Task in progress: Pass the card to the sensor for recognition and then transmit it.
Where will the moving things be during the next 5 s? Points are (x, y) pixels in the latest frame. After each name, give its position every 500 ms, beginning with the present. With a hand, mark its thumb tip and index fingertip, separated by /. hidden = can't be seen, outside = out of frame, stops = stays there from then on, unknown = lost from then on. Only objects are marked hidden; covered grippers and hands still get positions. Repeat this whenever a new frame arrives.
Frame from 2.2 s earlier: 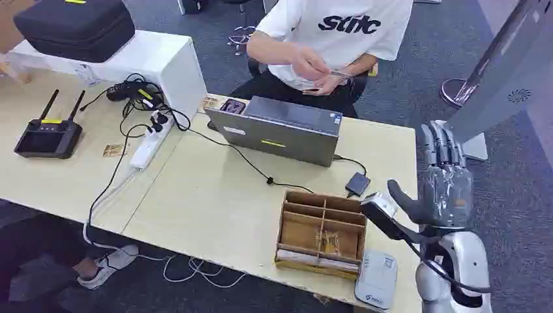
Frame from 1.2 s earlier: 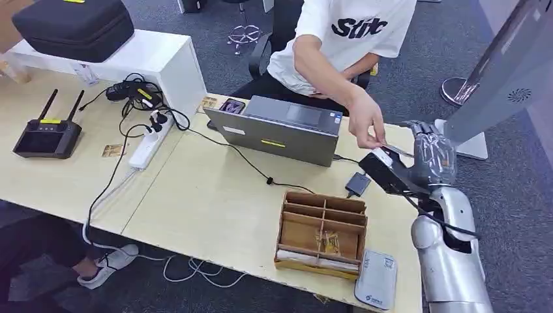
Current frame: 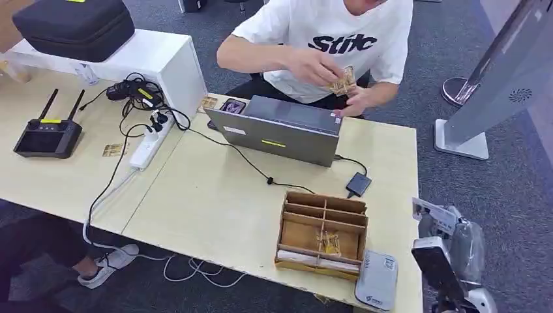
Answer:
white ID card: (435, 215) (426, 249) (415, 259) (408, 262) (412, 256) (409, 220) (402, 164) (393, 144) (385, 125) (253, 74) (206, 104)
yellow printed card: (342, 81) (346, 244) hidden hidden hidden hidden hidden hidden hidden hidden hidden
robot hand: (427, 216)/(437, 208) (420, 251)/(432, 242) (411, 261)/(421, 251) (404, 265)/(413, 253) (404, 260)/(416, 248) (402, 224)/(413, 211) (398, 167)/(408, 153) (393, 150)/(403, 136) (388, 134)/(397, 118) (396, 178)/(450, 121) (417, 243)/(475, 182)
human hand on the left: (342, 73)/(337, 81) (348, 240)/(344, 251) (349, 266)/(345, 278) (345, 263)/(341, 275) (334, 251)/(328, 263) (342, 213)/(340, 236) (364, 156)/(367, 198) (372, 132)/(372, 160) (380, 107)/(378, 121) (256, 61)/(251, 70) (217, 87)/(209, 96)
human hand on the right: (349, 90)/(335, 113) (364, 148)/(363, 165) (360, 151)/(356, 164) (358, 154)/(354, 165) (357, 156)/(354, 166) (358, 159)/(355, 169) (361, 161)/(358, 174) (369, 132)/(368, 144) (377, 104)/(378, 113) (352, 97)/(348, 104) (328, 88)/(323, 96)

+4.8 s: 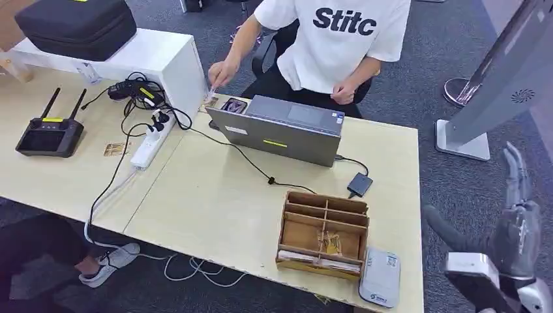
white ID card: (210, 94) (200, 118) (203, 120) (206, 122) stops
robot hand: (428, 210)/(506, 150) (401, 292)/(427, 229) (381, 283)/(398, 222) (362, 274)/(368, 216) (355, 266)/(357, 210) (367, 260)/(373, 204) (379, 258)/(388, 203) (393, 279)/(404, 222) (407, 300)/(419, 240) (399, 310)/(409, 249) (367, 305)/(367, 244)
human hand on the left: (221, 80)/(213, 87) (210, 99)/(201, 108) (218, 93)/(211, 102) (227, 87)/(221, 95) (229, 86)/(223, 94) (221, 93)/(213, 100) (215, 98)/(205, 106) (214, 99)/(204, 108) (214, 100)/(203, 110) (262, 106)/(256, 118) (356, 130)/(360, 148)
human hand on the right: (337, 89)/(333, 98) (314, 86)/(309, 94) (313, 87)/(308, 95) (312, 87)/(307, 96) (312, 87)/(307, 97) (312, 87)/(307, 97) (312, 87)/(308, 97) (312, 87)/(308, 97) (313, 87)/(308, 97) (313, 90)/(308, 99) (315, 96)/(310, 103)

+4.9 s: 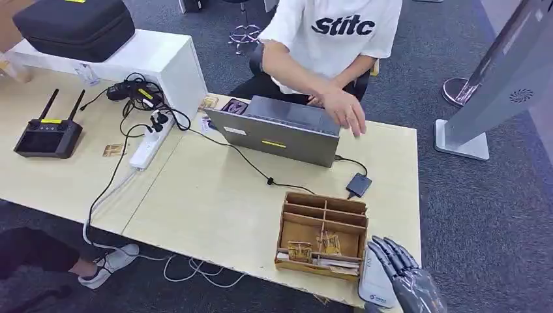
yellow printed card: (343, 271) (346, 266) (347, 263) (348, 259) (349, 256) (349, 256) (349, 256) (352, 256) (357, 248) (364, 216) (366, 151)
yellow printed card: (299, 251) (305, 248) (309, 244) (313, 239) (316, 234) (315, 234) (314, 234) hidden hidden hidden hidden
wooden desk organizer: (321, 234) (326, 232) (329, 229) (333, 226) stops
robot hand: (369, 305)/(370, 245) (357, 306)/(356, 243) (351, 295)/(351, 233) (345, 283)/(347, 223) (340, 271)/(342, 213) (344, 274)/(348, 216) (349, 274)/(353, 219) (353, 265)/(351, 238) (357, 251)/(358, 234) (366, 218)/(366, 204) (374, 150)/(376, 134)
human hand on the left: (359, 115)/(364, 132) (342, 190)/(343, 213) (346, 187)/(346, 210) (350, 184)/(350, 207) (353, 182)/(353, 204) (342, 164)/(339, 185) (333, 183)/(329, 201) (323, 238)/(320, 250) (311, 225)/(304, 242) (276, 76)/(272, 93) (315, 86)/(308, 100)
human hand on the right: (314, 96)/(308, 103) (321, 98)/(318, 105) (321, 98)/(317, 105) (320, 98)/(316, 105) (320, 98)/(315, 105) (325, 99)/(322, 107) (329, 101)/(329, 110) (332, 103)/(336, 112) (330, 103)/(334, 112) (323, 101)/(327, 110) (323, 98)/(325, 108)

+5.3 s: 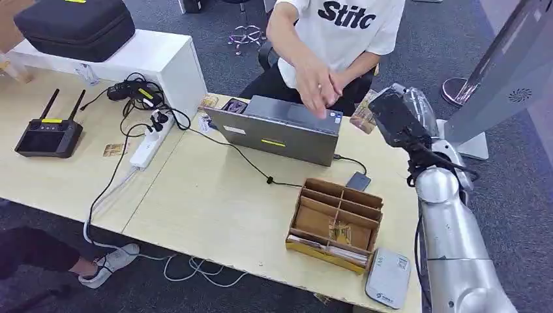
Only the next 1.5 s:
yellow printed card: (367, 112) (343, 82) (328, 64) hidden
robot hand: (378, 110)/(381, 92) (383, 102)/(384, 80) (386, 97)/(386, 73) outside
human hand on the left: (339, 93)/(330, 104) (328, 70)/(323, 83) (282, 71)/(277, 83) (222, 92)/(213, 102)

